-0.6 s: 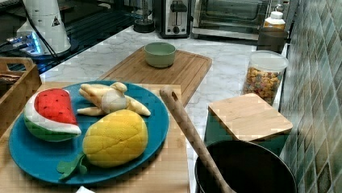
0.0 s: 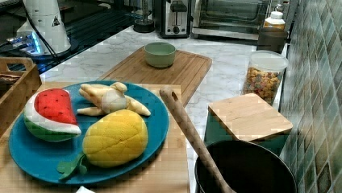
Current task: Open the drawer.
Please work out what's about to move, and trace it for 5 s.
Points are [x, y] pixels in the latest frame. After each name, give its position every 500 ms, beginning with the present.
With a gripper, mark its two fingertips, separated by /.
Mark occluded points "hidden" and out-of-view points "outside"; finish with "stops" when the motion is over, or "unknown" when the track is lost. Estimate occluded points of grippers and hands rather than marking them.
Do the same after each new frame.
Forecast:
black robot gripper: outside outside [121, 38]/[132, 29] [112, 47]/[122, 39] [103, 61]/[110, 52] [100, 72]/[106, 62] [98, 83]/[104, 71] [96, 91]/[103, 79] [99, 88]/[106, 77] [102, 86]/[109, 76] [107, 82]/[115, 71]

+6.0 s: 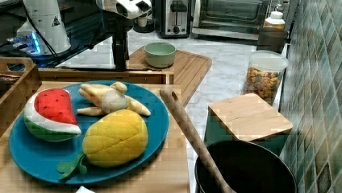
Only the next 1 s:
wooden drawer: [95, 101] [98, 91] [100, 84]
black robot gripper: [120, 73]/[126, 60] [124, 65]/[135, 54] [126, 60]/[141, 50]

